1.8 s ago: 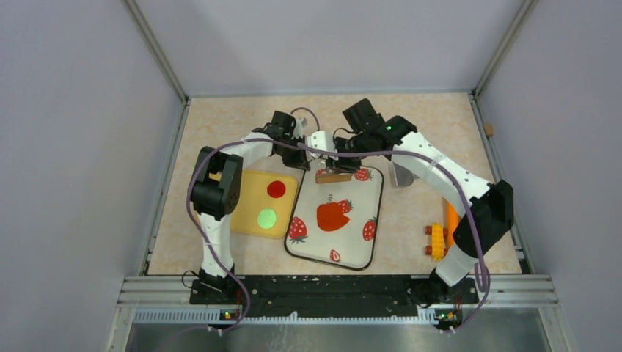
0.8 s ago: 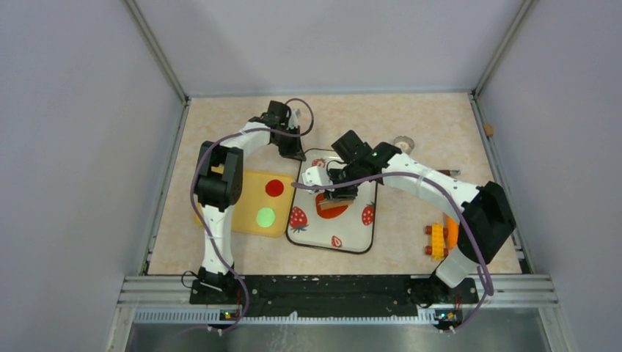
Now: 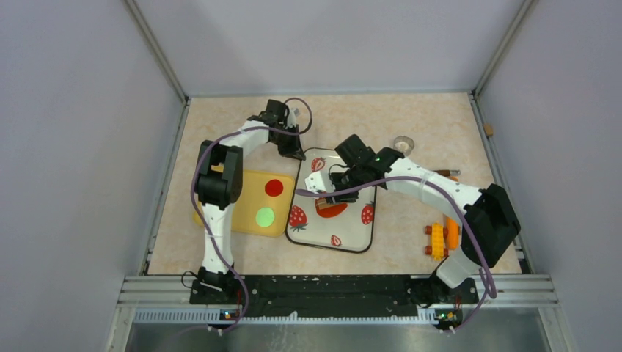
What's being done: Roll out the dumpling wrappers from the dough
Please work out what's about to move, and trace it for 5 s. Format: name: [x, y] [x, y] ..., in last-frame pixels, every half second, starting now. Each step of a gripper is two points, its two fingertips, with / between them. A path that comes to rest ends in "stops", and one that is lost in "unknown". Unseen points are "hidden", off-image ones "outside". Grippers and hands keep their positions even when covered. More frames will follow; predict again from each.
wooden dough roller: [330, 195] [333, 206] [344, 224] [331, 199] [331, 202] [326, 191] [326, 191] [327, 195] [327, 198] [329, 212] [335, 210]
robot's right gripper: [333, 204]/[331, 196] [337, 213]/[334, 206] [343, 222]/[341, 214] [330, 201]/[328, 193] [334, 216]/[332, 208] [332, 197]/[330, 188] [327, 201]/[325, 192] [328, 204]/[326, 196] [329, 207]/[327, 199] [332, 218]/[329, 210] [338, 204]/[336, 196]

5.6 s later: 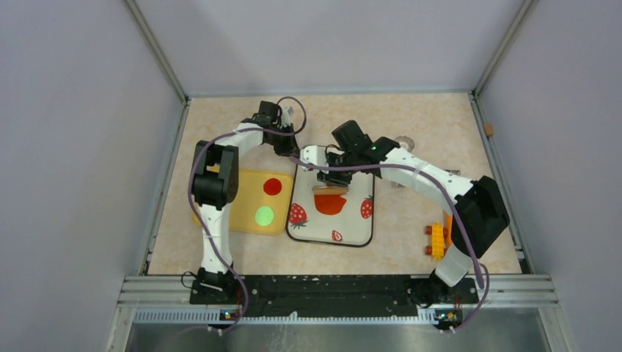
wooden dough roller: [330, 183] [325, 194] [324, 199] [324, 203] [328, 214] [334, 205] [339, 192] [346, 188] [352, 180] [341, 184] [327, 197]
robot's right gripper: [327, 183]/[327, 175] [320, 203]/[319, 195] [321, 207]/[320, 199] [322, 210]/[320, 202] [325, 223]/[323, 215] [342, 177]/[345, 173] [341, 178]/[347, 177] [352, 175]/[358, 174] [360, 168]/[365, 167] [344, 168]/[348, 167] [333, 183]/[338, 183]

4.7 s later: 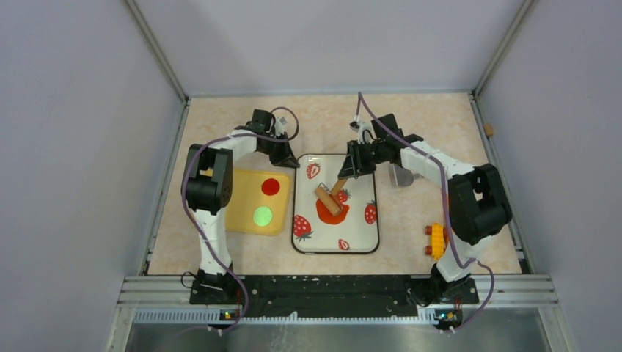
wooden dough roller: [334, 193] [323, 199] [319, 195] [324, 194] [330, 192] [334, 193] [330, 205] [324, 202] [336, 188] [327, 200] [320, 207]
robot's right gripper: [339, 177]/[344, 176] [328, 187]/[332, 187] [326, 177]/[329, 176] [342, 188]/[345, 187] [328, 203]/[330, 201] [337, 178]/[339, 176] [336, 190]/[339, 189] [326, 190]/[329, 188] [340, 171]/[343, 170] [335, 185]/[339, 185] [325, 193]/[329, 192]

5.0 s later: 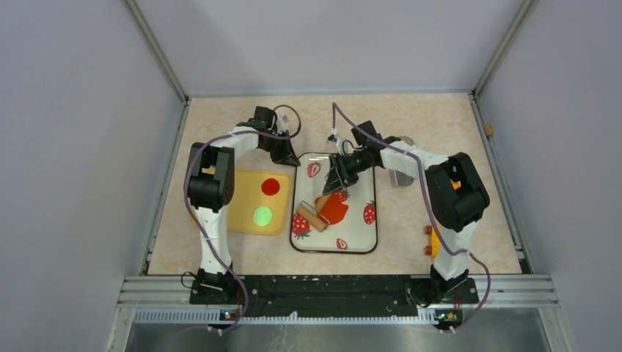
wooden dough roller: [320, 207] [330, 196] [340, 190] [350, 186] [355, 180] [341, 199] [345, 200] [355, 194] [359, 187] [342, 182] [330, 196]
robot's right gripper: [324, 193]/[328, 192] [336, 176]/[341, 176] [348, 178]/[353, 177] [363, 174]/[369, 174] [366, 168]/[371, 167] [344, 188]/[348, 187] [357, 187]/[362, 186] [366, 183]/[371, 183] [371, 175]/[376, 175] [349, 170]/[353, 170] [342, 185]/[347, 185]

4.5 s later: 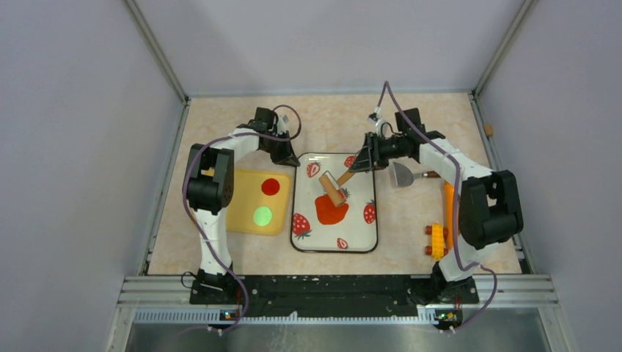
wooden dough roller: [342, 182] [330, 196] [322, 206] [333, 195] [338, 207] [330, 212] [335, 194] [352, 190] [369, 183] [378, 162] [355, 177]
robot's right gripper: [350, 170]/[354, 170] [343, 185]/[347, 185] [327, 193]/[331, 193] [344, 182]/[347, 183] [349, 196]/[353, 195] [337, 202]/[340, 201] [346, 185]/[350, 184] [366, 186]/[371, 186] [378, 176]/[384, 176] [389, 150]/[395, 148] [356, 172]/[362, 168]

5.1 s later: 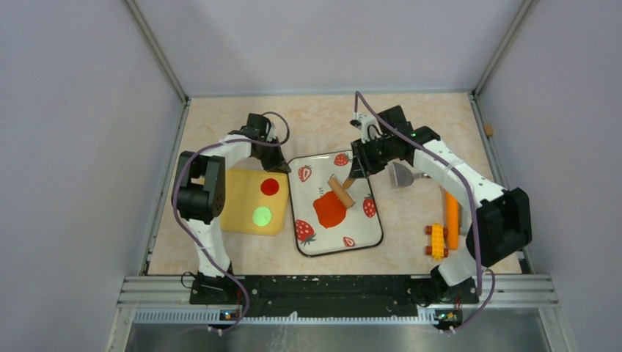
wooden dough roller: [346, 185] [346, 188] [352, 179] [361, 164] [358, 166] [356, 169] [354, 171] [329, 165] [299, 156] [277, 148] [275, 149]
robot's left gripper: [290, 171]/[290, 171] [289, 170]/[289, 170] [289, 169]/[289, 169] [287, 168]/[298, 163] [311, 133]/[321, 144] [355, 152]/[358, 168] [362, 167]/[362, 172] [339, 170]/[341, 174] [290, 133]/[293, 135] [276, 144]/[280, 146] [274, 146]/[280, 148]
robot's right gripper: [351, 176]/[356, 174] [349, 182]/[355, 181] [364, 170]/[370, 169] [368, 156]/[374, 153] [372, 159]/[377, 159] [367, 157]/[369, 159] [367, 160]/[370, 162] [391, 146]/[403, 152] [405, 158]/[424, 160] [406, 165]/[426, 168] [409, 174]/[430, 174]

